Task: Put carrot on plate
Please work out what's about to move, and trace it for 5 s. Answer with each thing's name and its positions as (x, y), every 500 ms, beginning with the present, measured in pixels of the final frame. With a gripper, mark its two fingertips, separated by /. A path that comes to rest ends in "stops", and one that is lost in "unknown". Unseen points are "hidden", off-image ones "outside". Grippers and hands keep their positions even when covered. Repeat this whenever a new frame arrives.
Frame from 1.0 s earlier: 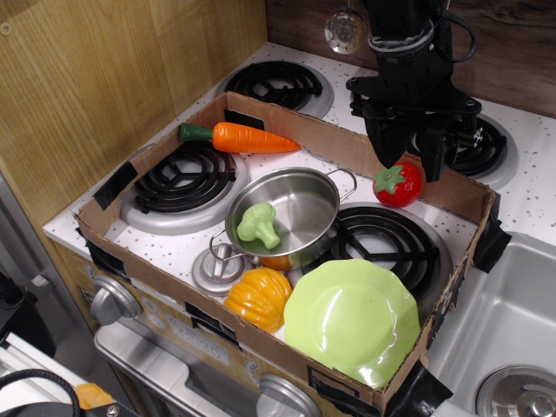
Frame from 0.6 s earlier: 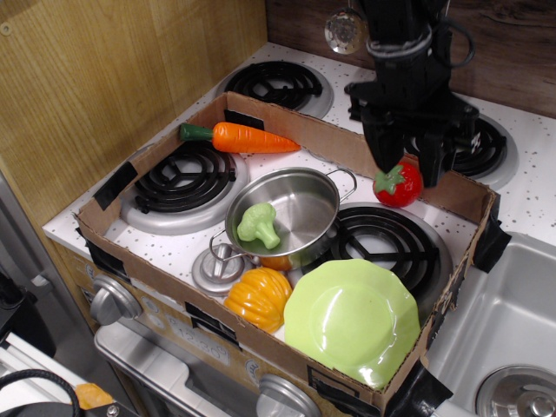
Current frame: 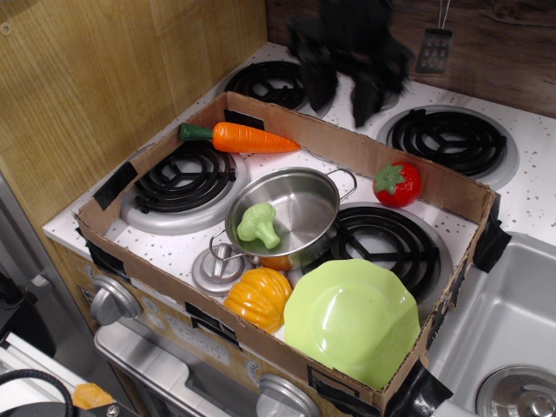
orange toy carrot: (240, 138) (240, 138) (240, 138) (240, 138) (240, 138) (244, 140) (245, 138) (239, 108) (233, 78) (265, 95) (341, 193)
black robot gripper: (317, 109)/(360, 124) (265, 96)/(293, 121) (236, 108)/(254, 129) (236, 116)/(244, 138) (235, 130)/(230, 151) (238, 135)/(231, 158) (239, 136)/(232, 160) (231, 119)/(245, 134) (223, 102)/(258, 109) (236, 100)/(282, 117) (312, 198)/(378, 209)

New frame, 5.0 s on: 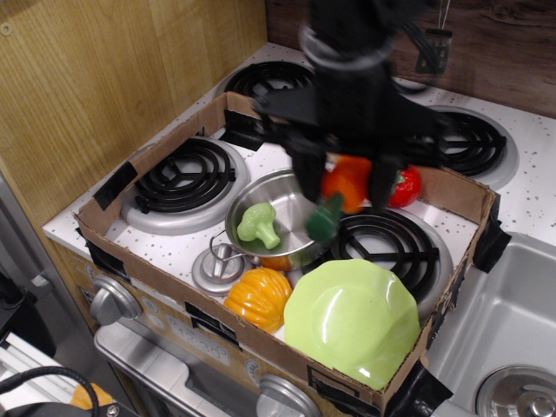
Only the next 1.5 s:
orange toy carrot: (341, 193) (424, 270) (400, 295) (351, 313)
black robot gripper: (312, 198)/(378, 209) (391, 278)/(460, 289) (369, 301)/(431, 316) (321, 316)/(379, 334)

